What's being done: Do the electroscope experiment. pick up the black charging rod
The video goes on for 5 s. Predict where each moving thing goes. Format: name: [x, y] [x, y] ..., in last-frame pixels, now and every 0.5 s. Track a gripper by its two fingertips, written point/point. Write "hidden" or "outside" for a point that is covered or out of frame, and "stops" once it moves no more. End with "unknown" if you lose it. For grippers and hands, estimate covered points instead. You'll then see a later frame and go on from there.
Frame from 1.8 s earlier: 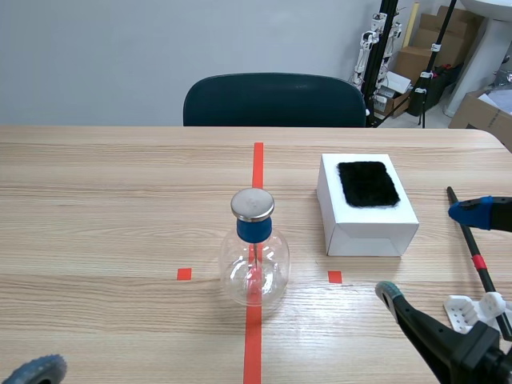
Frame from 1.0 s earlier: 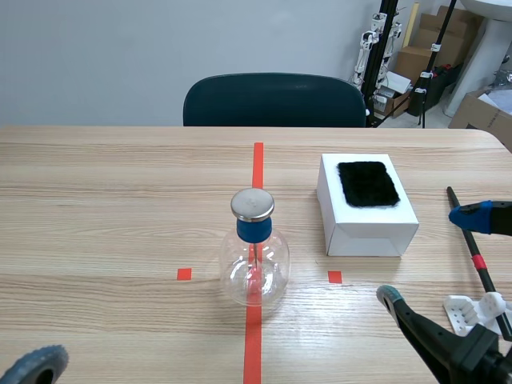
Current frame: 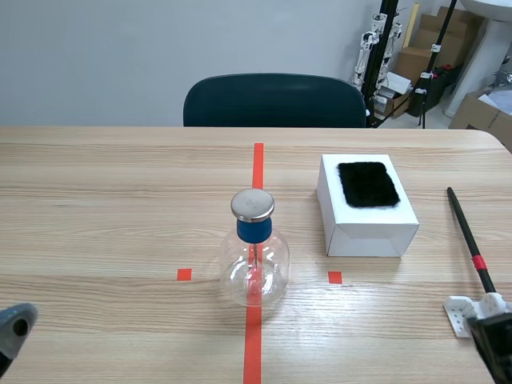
robot's left gripper: outside/[26, 304] outside/[59, 318] [18, 255]/[70, 311] [50, 268]/[85, 335] [53, 268]/[84, 338] [63, 278]/[88, 353] [66, 273]/[91, 347] stops
robot's right gripper: [474, 319]/outside [499, 249]/outside [486, 270]/outside [473, 253]/outside [460, 255]/outside [444, 257]/outside [436, 259]/[510, 262] [433, 259]/[507, 260] [428, 257]/[499, 264] [433, 254]/[504, 263] [432, 254]/[503, 263]

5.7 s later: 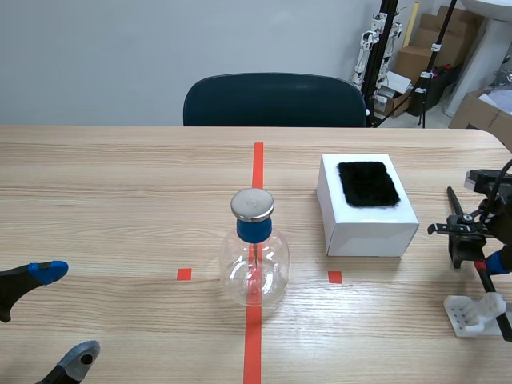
black charging rod with red band: [478, 262] [475, 262] [474, 261] [479, 253] hidden [494, 166] [442, 201] [373, 233] [312, 213] [310, 202] [310, 202]
robot's right gripper: [456, 260]/[484, 264] [466, 261]/[476, 263] [467, 262]/[476, 262] [478, 252]/[487, 252] outside outside [505, 218]/outside [444, 278]/[451, 263] [375, 219]/[382, 204] [378, 212]/[385, 197] [378, 212]/[385, 197]

